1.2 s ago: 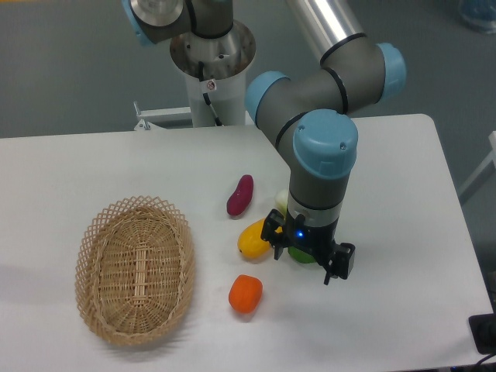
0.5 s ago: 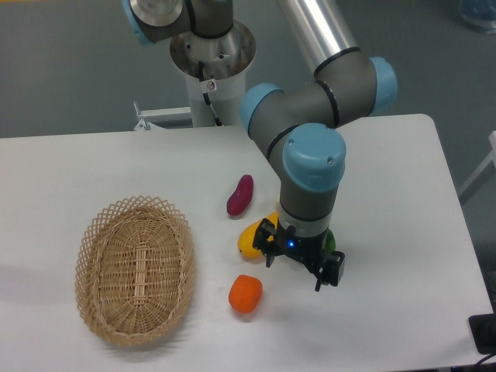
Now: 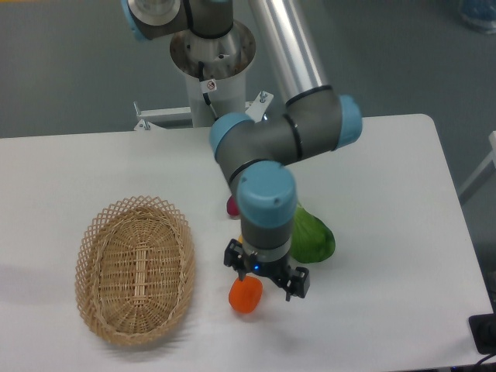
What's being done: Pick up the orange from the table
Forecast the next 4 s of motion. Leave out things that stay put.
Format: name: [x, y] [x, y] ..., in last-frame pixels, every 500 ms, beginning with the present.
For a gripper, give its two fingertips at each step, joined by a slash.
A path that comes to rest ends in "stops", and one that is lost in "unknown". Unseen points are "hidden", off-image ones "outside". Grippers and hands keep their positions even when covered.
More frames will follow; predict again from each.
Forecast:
orange: [246, 294] [245, 294] [245, 295] [244, 295] [244, 296] [245, 297] [250, 301] [262, 291] [268, 267]
gripper: [286, 297]/[243, 278] [276, 299]/[236, 281] [271, 297]/[232, 279] [261, 301]/[224, 283] [260, 299]/[229, 284] [256, 298]/[233, 287] [260, 305]/[236, 294] [278, 296]/[250, 283] [285, 267]/[257, 252]

